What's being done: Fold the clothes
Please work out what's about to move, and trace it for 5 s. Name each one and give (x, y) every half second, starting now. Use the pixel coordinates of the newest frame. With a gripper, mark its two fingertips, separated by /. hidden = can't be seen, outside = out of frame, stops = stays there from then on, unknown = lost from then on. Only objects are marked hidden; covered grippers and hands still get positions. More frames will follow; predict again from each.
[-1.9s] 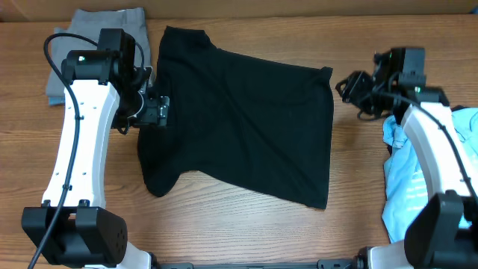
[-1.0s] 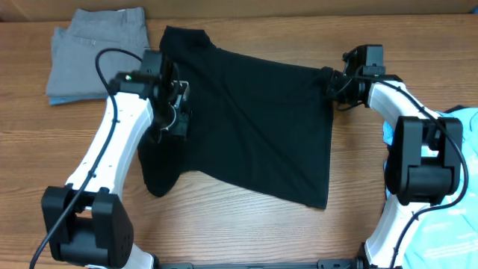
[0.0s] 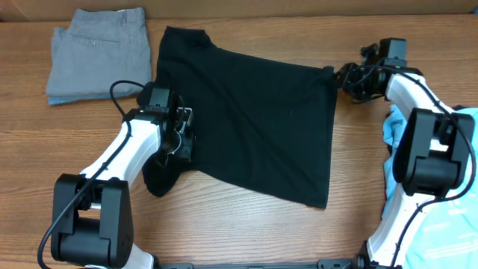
robot's left gripper: (175, 151)/(191, 152) (176, 150)/(191, 151) (176, 150)/(191, 151) (174, 148)/(192, 150) (169, 133)/(196, 135) (167, 119)/(196, 121) (167, 119)/(195, 121) (167, 119)/(195, 121) (167, 121)/(194, 123) (150, 117)/(183, 120) (135, 115)/(172, 115)
robot's right gripper: (329, 80)/(339, 86) (327, 75)/(330, 76) (339, 67)/(339, 67) (345, 80)/(355, 86) (329, 98)/(337, 102) (327, 95)/(337, 99) (331, 93)/(333, 94) (342, 94)/(342, 94) (339, 106)/(345, 110) (347, 113)/(358, 120) (330, 139)/(339, 146)

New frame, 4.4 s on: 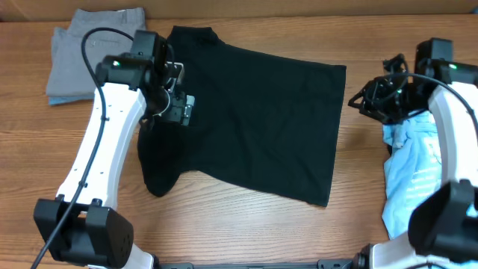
robot's left gripper: (154, 115)/(186, 118) (135, 116)/(172, 116) (135, 112)/(172, 112) (135, 112)/(172, 112) (135, 111)/(172, 111) (135, 109)/(173, 109) (134, 110)/(173, 110) (130, 122)/(168, 122) (143, 143)/(178, 142) stops
robot's right gripper: (348, 108)/(359, 114) (331, 138)/(341, 144) (328, 143)/(337, 149) (326, 143)/(332, 147) (328, 148)/(331, 150) (335, 145)/(335, 145) (343, 151)/(353, 157) (347, 104)/(355, 110) (344, 99)/(352, 106) (340, 103)/(343, 106) (353, 97)/(355, 98)

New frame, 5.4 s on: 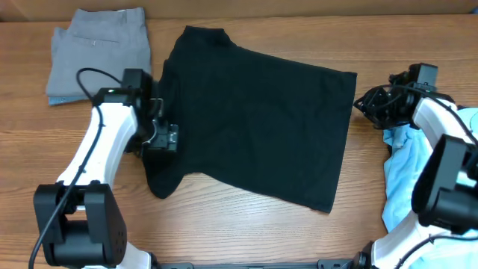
black T-shirt: (249, 120) (249, 120) (249, 120) (249, 121) (261, 126) (269, 129) (269, 129) (264, 129) (261, 130) stops
robot's left gripper: (137, 149)/(170, 147) (125, 155)/(157, 145) (135, 168)/(165, 159) (133, 157)/(163, 148) (128, 146)/(159, 136) (133, 129)/(165, 121) (161, 119)/(183, 117) (146, 132)/(150, 131) (136, 132)/(141, 131) (130, 116)/(155, 109) (148, 123)/(151, 123)
robot's right gripper: (354, 105)/(365, 114) (355, 112)/(369, 121) (330, 189)/(345, 200) (319, 196)/(327, 207) (361, 201)/(361, 201) (376, 196)/(376, 196) (373, 193)/(373, 193) stops

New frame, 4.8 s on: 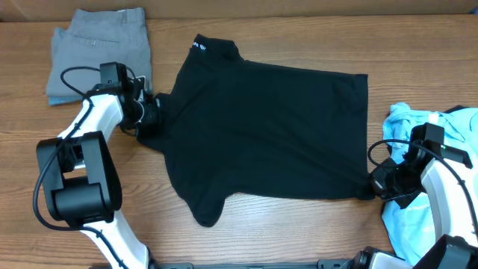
robot's left gripper: (146, 121)/(161, 117) (141, 127)/(141, 127) (113, 112)/(128, 107) (122, 115)/(136, 110) (179, 158)/(194, 158) (208, 203)/(223, 209) (196, 221)/(214, 228) (197, 223)/(197, 223) (191, 143)/(194, 144) (187, 146)/(197, 149) (201, 156)/(213, 161)
robot's right gripper: (373, 193)/(373, 193) (373, 193)/(373, 193) (367, 187)/(379, 199) (360, 155)/(372, 165) (359, 148)/(374, 161) stops

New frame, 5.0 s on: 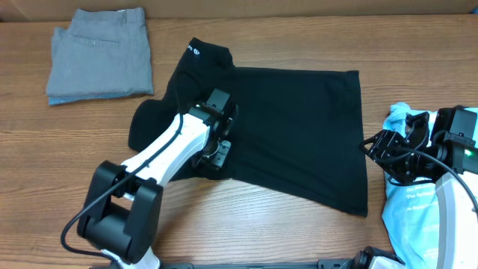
robot's left gripper: (201, 156)/(213, 161) (234, 167)/(235, 168) (209, 162)/(220, 164) (203, 150)/(216, 154) (220, 164)/(220, 164) (238, 149)/(244, 150) (230, 151)/(239, 154) (197, 125)/(213, 129) (201, 134)/(217, 137) (202, 131)/(210, 133) (190, 148)/(190, 148)

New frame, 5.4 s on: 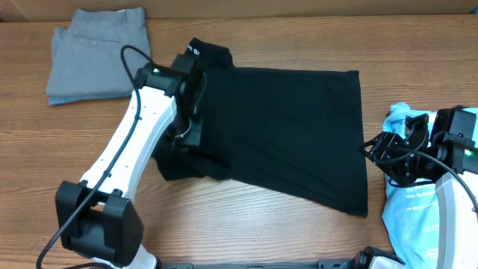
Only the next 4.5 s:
black T-shirt: (255, 129) (253, 130) (252, 132) (252, 133) (251, 134) (247, 138) (238, 147) (238, 147) (241, 146) (258, 147)
robot's left gripper: (181, 151)/(181, 151) (202, 183)/(202, 183) (206, 215)/(216, 217) (191, 178)/(194, 178) (184, 189)/(184, 189) (156, 203)/(157, 202) (133, 176)/(133, 175) (142, 133)/(146, 132) (154, 131)/(160, 129) (158, 115)/(170, 113)
robot's right gripper: (358, 151)/(375, 163) (359, 149)/(376, 162) (359, 149)/(377, 162) (359, 149)/(377, 162) (359, 148)/(377, 162) (359, 148)/(377, 162) (363, 144)/(378, 155) (349, 106)/(356, 110) (347, 122)/(348, 123) (362, 106)/(367, 112)

